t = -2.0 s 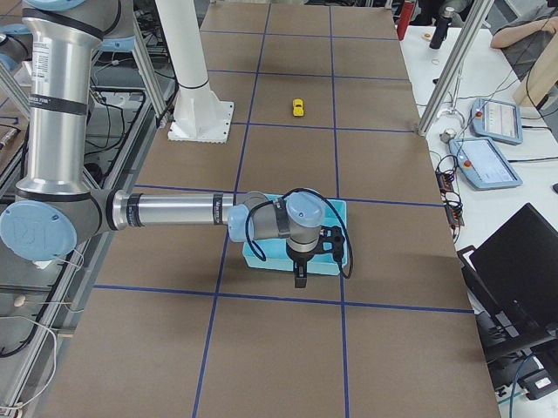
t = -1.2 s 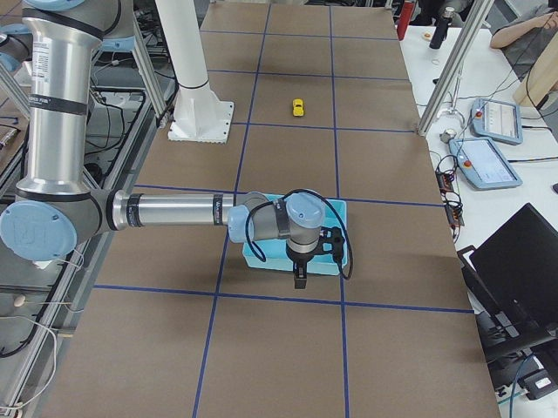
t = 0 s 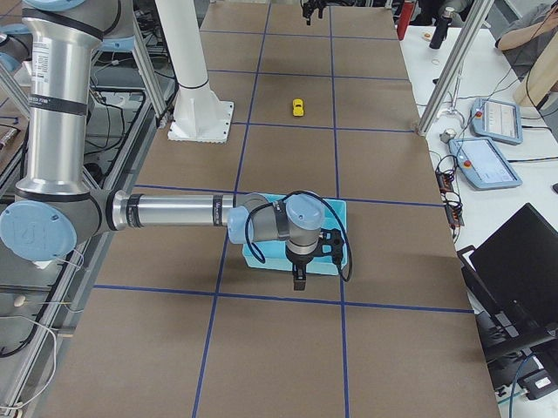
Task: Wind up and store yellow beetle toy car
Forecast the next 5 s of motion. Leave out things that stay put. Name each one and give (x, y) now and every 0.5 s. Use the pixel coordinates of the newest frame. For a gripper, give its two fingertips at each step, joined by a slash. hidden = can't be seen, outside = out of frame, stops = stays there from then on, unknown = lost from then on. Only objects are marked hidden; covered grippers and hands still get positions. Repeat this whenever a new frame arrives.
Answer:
yellow beetle toy car: (298, 107) (298, 107) (298, 107) (298, 107) (298, 107) (298, 107) (299, 106) (303, 105) (305, 99) (304, 88) (303, 78)
robot's left gripper: (321, 17)/(310, 23) (311, 46)/(297, 50) (299, 64)/(282, 67) (308, 74)/(291, 77) (313, 86)/(295, 89) (308, 96)/(291, 97) (307, 101)/(289, 102) (307, 104)/(293, 104) (316, 92)/(307, 93) (310, 76)/(302, 77) (307, 76)/(299, 76)

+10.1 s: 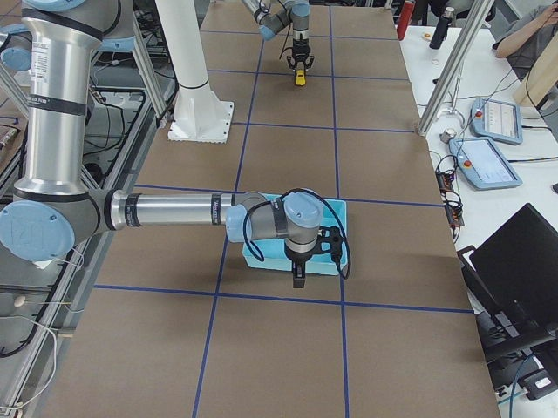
yellow beetle toy car: (300, 77) (300, 79) (300, 80) (301, 93) (301, 106) (302, 117) stops
robot's left gripper: (304, 75)/(296, 75) (304, 75)/(296, 75) (306, 74)/(295, 74) (310, 71)/(294, 71) (311, 68)/(295, 69) (310, 66)/(293, 66) (309, 60)/(292, 61) (306, 53)/(290, 54) (307, 32)/(292, 36) (315, 15)/(303, 20) (314, 1)/(305, 7)

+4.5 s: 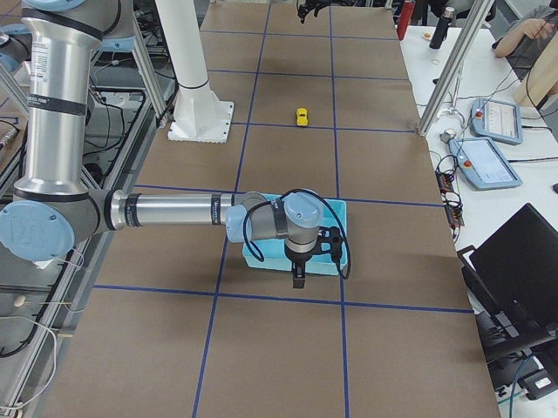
robot's left gripper: (315, 15)/(303, 21) (315, 2)/(305, 8) outside outside outside outside stops
robot's right gripper: (296, 254)/(297, 283) (296, 254)/(297, 282) (297, 253)/(298, 282) (297, 253)/(298, 281) (298, 250)/(300, 279) (300, 249)/(302, 277) (296, 252)/(298, 281) (296, 250)/(297, 278) (292, 257)/(292, 286) (295, 269)/(295, 297) (296, 271)/(297, 300)

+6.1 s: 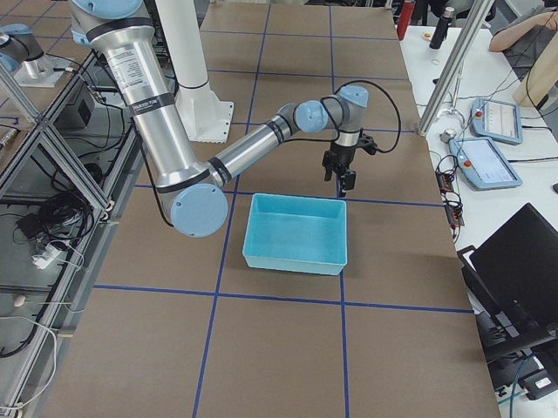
robot's right gripper: (327, 182)/(340, 197) (329, 146)/(345, 159) (327, 115)/(345, 126) (311, 104)/(330, 114) (291, 101)/(311, 108) (294, 101)/(312, 106) (298, 107)/(317, 108) (290, 115)/(309, 114) (286, 119)/(304, 118) (292, 117)/(311, 115) (295, 116)/(314, 114)

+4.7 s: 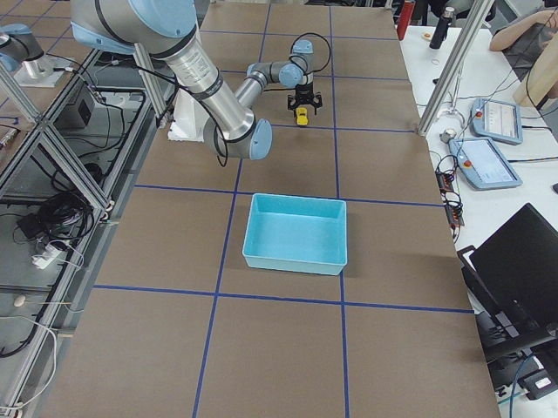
yellow beetle toy car: (302, 117) (302, 117) (302, 116) (304, 113) (306, 111) (316, 118) (336, 141) (347, 165) (335, 194) (323, 223) (315, 244)
robot's right gripper: (295, 116)/(314, 114) (294, 116)/(312, 115) (289, 119)/(308, 118) (290, 121)/(307, 120) (294, 120)/(305, 119) (310, 111)/(321, 111) (329, 129)/(341, 130) (344, 172)/(357, 177) (321, 210)/(333, 219) (311, 223)/(322, 233) (309, 215)/(327, 234)

